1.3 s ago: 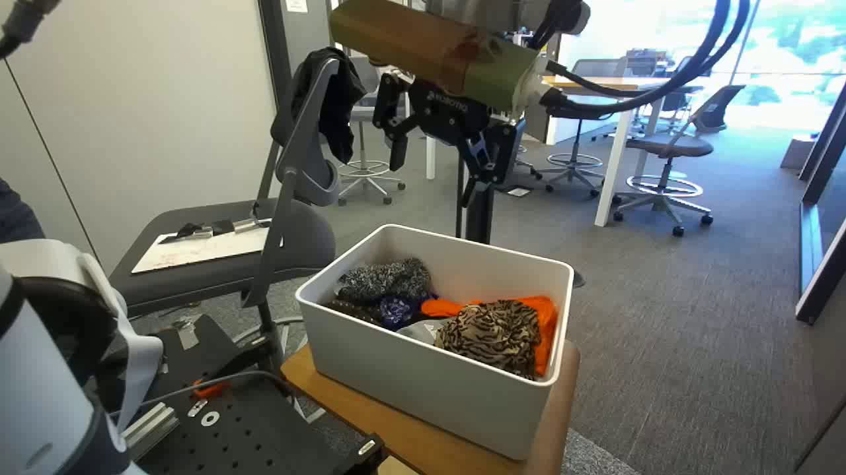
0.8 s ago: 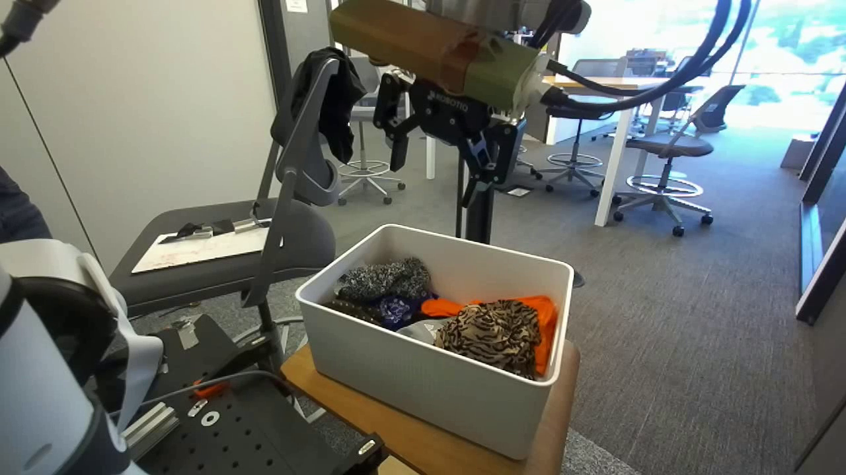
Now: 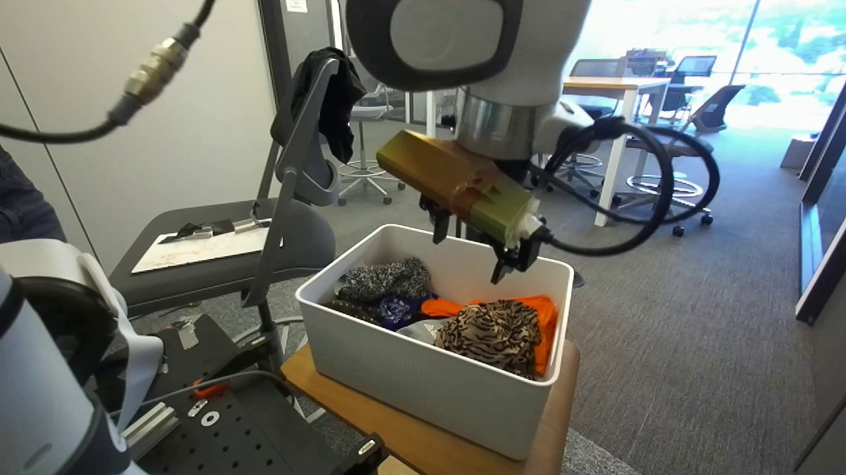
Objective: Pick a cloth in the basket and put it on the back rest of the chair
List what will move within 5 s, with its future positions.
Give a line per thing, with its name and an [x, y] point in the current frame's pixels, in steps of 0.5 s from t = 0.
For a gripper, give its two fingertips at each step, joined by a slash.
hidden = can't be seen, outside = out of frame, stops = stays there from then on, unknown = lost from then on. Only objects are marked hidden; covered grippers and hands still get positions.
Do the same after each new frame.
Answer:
tiger-print cloth: [489, 338] [489, 338] [489, 340] [487, 341] [484, 344] [484, 346] [484, 343] [484, 314] [477, 229] [449, 125] [402, 60]
gripper: [497, 278]/[442, 244] [498, 335]/[450, 298] [497, 378]/[449, 341] [487, 378]/[440, 343] [475, 376]/[431, 342] [466, 373]/[446, 357] [459, 364]/[453, 359] [465, 305]/[459, 299] [466, 194]/[459, 190] [438, 77]/[430, 75] outside

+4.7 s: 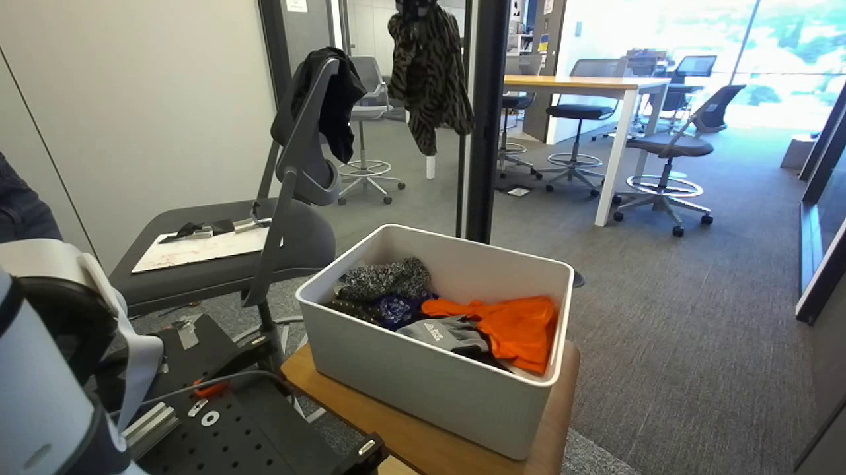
tiger-print cloth: [430, 78] [380, 46] [351, 47] [335, 51] [330, 51] [328, 56] [328, 60] [329, 83] stops
gripper: [415, 30]/[408, 29] outside [336, 10]/[330, 9] [315, 6]/[308, 5] [308, 9]/[301, 8] [300, 19]/[294, 17] [300, 21]/[294, 18] [317, 24]/[287, 11] [346, 17]/outside outside [478, 49]/[423, 42]

